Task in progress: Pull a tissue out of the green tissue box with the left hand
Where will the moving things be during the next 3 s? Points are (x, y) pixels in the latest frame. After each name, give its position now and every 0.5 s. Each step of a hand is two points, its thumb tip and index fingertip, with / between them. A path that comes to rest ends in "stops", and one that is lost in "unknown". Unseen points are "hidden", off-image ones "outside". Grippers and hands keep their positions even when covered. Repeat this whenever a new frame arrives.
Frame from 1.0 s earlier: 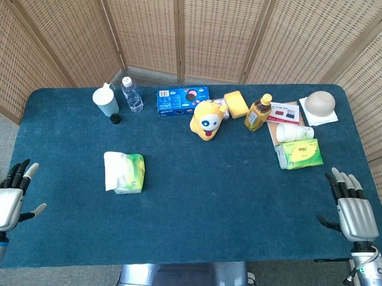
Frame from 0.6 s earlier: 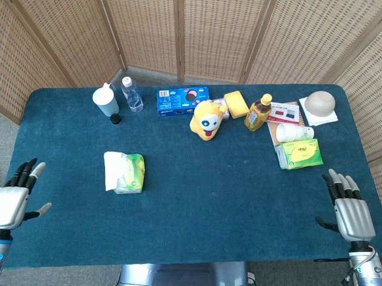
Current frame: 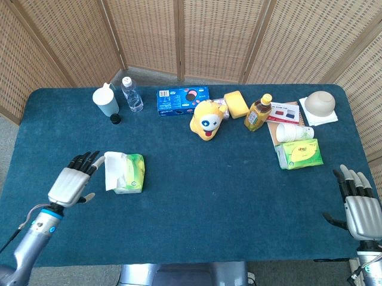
white tissue: (115, 171) (115, 171) (118, 172) (106, 155) (69, 150) (60, 158) (58, 167)
left robot hand: (94, 194)/(104, 158) (115, 189)/(127, 162) (119, 172)/(122, 167) (93, 145)/(94, 141) (56, 142)/(56, 138) (45, 167)/(43, 148) (41, 196)/(37, 159)
right robot hand: (324, 213)/(334, 170) (323, 213)/(334, 170) (324, 214)/(335, 171) (322, 215)/(332, 172) (318, 217)/(327, 173) (317, 218)/(324, 174) (315, 219)/(322, 176)

